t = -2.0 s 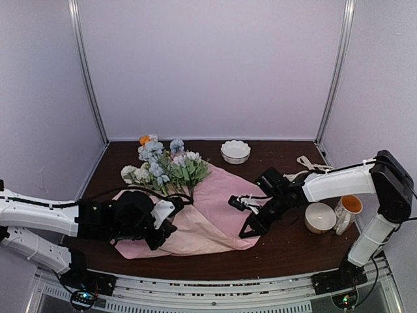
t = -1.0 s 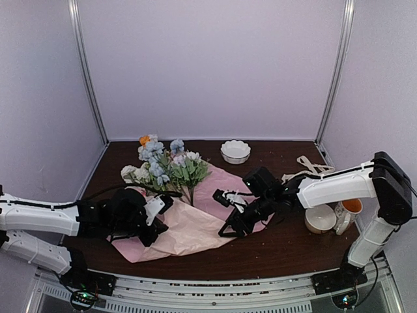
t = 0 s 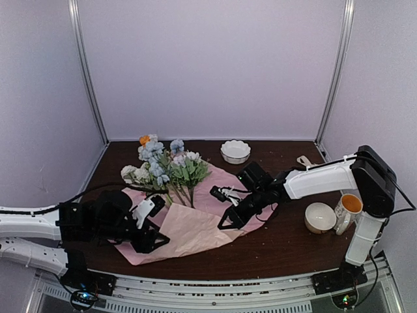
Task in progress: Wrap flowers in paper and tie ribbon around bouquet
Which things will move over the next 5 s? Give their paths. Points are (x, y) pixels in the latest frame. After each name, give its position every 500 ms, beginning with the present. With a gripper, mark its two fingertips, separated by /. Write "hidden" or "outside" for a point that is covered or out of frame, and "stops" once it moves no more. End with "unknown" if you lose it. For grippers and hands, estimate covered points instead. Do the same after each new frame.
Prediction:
robot's left gripper: (160, 230)/(169, 241) (150, 235)/(163, 250) (149, 245)/(157, 252) (156, 257)/(156, 257) (157, 260)/(157, 260) (158, 259)/(159, 259) (157, 259)/(157, 259) (157, 259)/(157, 259) (155, 260)/(155, 260) (155, 259)/(155, 259) (148, 256)/(148, 256)
robot's right gripper: (219, 227)/(220, 227) (217, 223)/(217, 223) (220, 223)/(220, 223) (222, 224)/(223, 224) (235, 221)/(241, 220) (243, 219)/(249, 216) (249, 223)/(254, 219) (251, 228)/(252, 228) (250, 225)/(250, 225) (252, 211)/(256, 209) (251, 227)/(258, 222)

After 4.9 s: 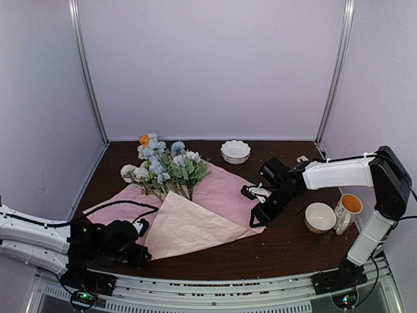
robot's left gripper: (149, 257)/(149, 257) (144, 256)/(144, 256) (142, 255)/(142, 255) (140, 254)/(140, 254) (143, 250)/(143, 250) (144, 255)/(144, 255) (148, 254)/(148, 254) (145, 254)/(145, 255) (117, 229)/(135, 228) (108, 244)/(124, 235) (116, 235)/(120, 233)
robot's right gripper: (251, 226)/(258, 220) (256, 232)/(262, 226) (246, 240)/(253, 232) (247, 242)/(247, 241) (255, 243)/(255, 243) (255, 238)/(259, 235) (207, 233)/(209, 231) (194, 248)/(195, 247) (194, 247)/(195, 246) (192, 245)/(194, 244) (179, 227)/(181, 226)

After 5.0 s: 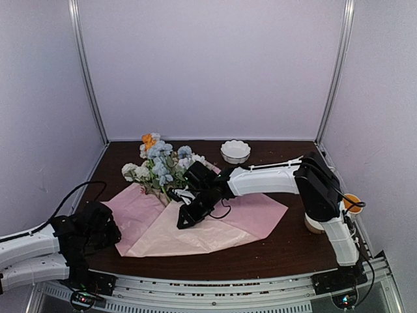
pink wrapping paper: (190, 212) (193, 211) (197, 211) (194, 211) (192, 212) (190, 211) (190, 211) (190, 211) (190, 211) (193, 210) (203, 207)
robot's left gripper: (116, 235)/(120, 233) (126, 212)/(126, 212) (131, 208)/(135, 206) (124, 236)/(138, 230) (130, 227)/(159, 222) (123, 255)/(151, 251) (127, 255)/(149, 245) (114, 261)/(136, 252) (126, 254)/(133, 251) (136, 238)/(136, 238) (157, 212)/(157, 212)

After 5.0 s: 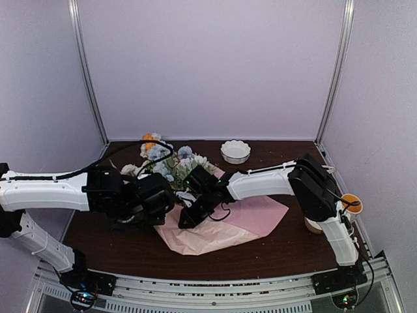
pink wrapping paper: (203, 207) (207, 203) (213, 204) stops
robot's left gripper: (156, 213)/(156, 213) (179, 198)/(179, 198) (194, 206)/(194, 206) (209, 214)/(209, 214) (210, 219)/(210, 219) (210, 220)/(210, 220) (207, 202)/(218, 212) (183, 203)/(193, 211) (189, 212)/(198, 220) stops
robot's right gripper: (181, 226)/(182, 226) (183, 225)/(184, 224) (203, 187)/(206, 189) (214, 158)/(219, 161) (201, 174)/(208, 177) (200, 185)/(200, 185) (199, 183)/(199, 183) (199, 180)/(199, 180) (213, 180)/(218, 181) (220, 216)/(226, 217) (218, 213)/(224, 214)

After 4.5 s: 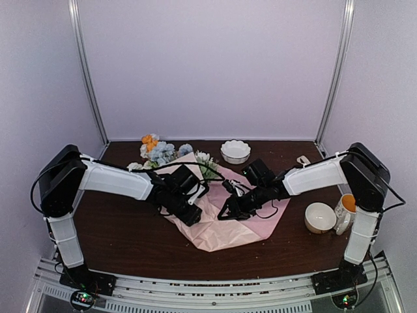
robot's left gripper: (190, 213)/(200, 221) (190, 214)/(200, 221) (190, 214)/(200, 221) (190, 213)/(200, 221) (187, 208)/(201, 218) (142, 188)/(161, 189) (143, 188)/(160, 188) stops
robot's right gripper: (219, 217)/(225, 218) (219, 213)/(225, 213) (211, 217)/(217, 217) (210, 219)/(216, 220) (210, 217)/(210, 217) (210, 216)/(210, 216) (208, 209)/(208, 209) (211, 201)/(211, 201) (216, 194)/(222, 192) (208, 210)/(218, 211) (200, 215)/(201, 215)

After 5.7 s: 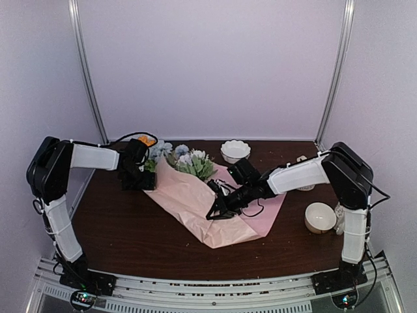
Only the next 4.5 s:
pink wrapping paper: (212, 202) (211, 200) (209, 198) (210, 198) (210, 198) (210, 198) (210, 198) (208, 197) (205, 195) (201, 191)
robot's left gripper: (134, 185)/(153, 186) (173, 176)/(187, 185) (193, 209)/(203, 220) (194, 216)/(203, 228) (192, 214)/(203, 228) (191, 212)/(203, 229) (192, 211)/(203, 229) (192, 210)/(203, 228) stops
robot's right gripper: (208, 217)/(208, 218) (208, 219)/(208, 219) (209, 216)/(211, 217) (234, 185)/(240, 187) (282, 114)/(311, 112) (256, 198)/(273, 199) (252, 235)/(269, 247) (246, 236)/(255, 242) (245, 220)/(245, 220) (228, 218)/(228, 218)

